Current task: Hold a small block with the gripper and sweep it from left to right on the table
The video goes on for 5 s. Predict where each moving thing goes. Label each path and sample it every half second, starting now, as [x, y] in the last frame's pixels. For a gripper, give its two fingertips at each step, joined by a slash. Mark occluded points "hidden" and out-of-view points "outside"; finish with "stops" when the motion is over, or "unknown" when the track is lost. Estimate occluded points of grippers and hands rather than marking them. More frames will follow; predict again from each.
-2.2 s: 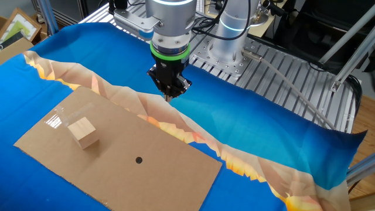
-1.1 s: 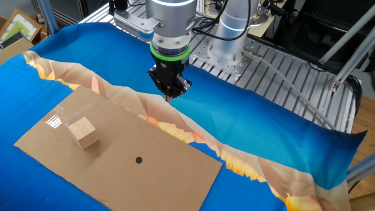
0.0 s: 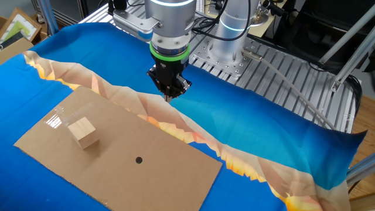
gripper: [169, 105]/[169, 105] [169, 105]/[169, 105] [169, 105]/[169, 105] [169, 105]/[169, 105] [169, 105]/[169, 105] [164, 109]/[164, 109] [158, 114]/[158, 114] [152, 117]/[152, 117] [144, 121]/[144, 121] stops

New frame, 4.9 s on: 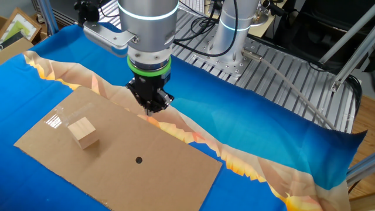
gripper: [143, 121]/[143, 121] [144, 121]/[144, 121] [135, 120]/[135, 120] [133, 123]/[133, 123] [133, 123]/[133, 123] [133, 123]/[133, 123] [133, 123]/[133, 123] [133, 124]/[133, 124] [125, 126]/[125, 126] [94, 133]/[94, 133] [84, 135]/[84, 135]

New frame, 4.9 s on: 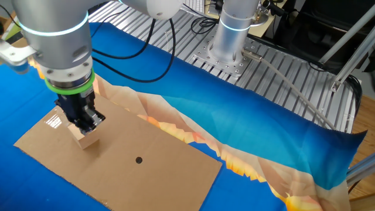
gripper: [85, 134]/[85, 134] [84, 135]/[84, 135] [84, 134]/[84, 134] [71, 127]/[71, 127] [60, 115]/[60, 115] [56, 112]/[56, 112] [58, 110]/[58, 110] [56, 114]/[56, 114] [56, 113]/[56, 113] stops

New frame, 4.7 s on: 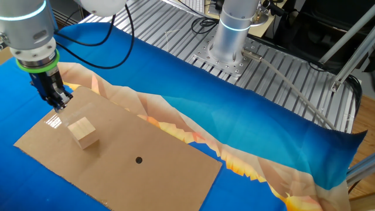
gripper: [56, 113]/[56, 113] [57, 113]/[57, 113] [61, 113]/[61, 113] [60, 117]/[60, 117] [63, 116]/[63, 116] [64, 116]/[64, 116] [63, 123]/[63, 123] [64, 125]/[64, 125] [67, 125]/[67, 125] [70, 130]/[65, 124] [73, 135]/[62, 122]

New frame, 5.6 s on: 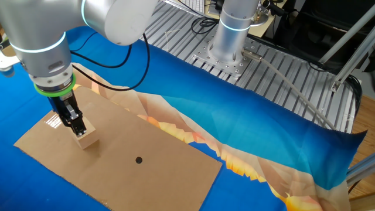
gripper: [75, 138]/[61, 120] [78, 141]/[63, 123] [80, 142]/[66, 124] [82, 142]/[69, 124] [82, 145]/[68, 127] [83, 146]/[70, 128] [82, 147]/[68, 130] [84, 148]/[70, 131] [83, 148]/[69, 132] [82, 147]/[71, 135] [81, 147]/[71, 135]

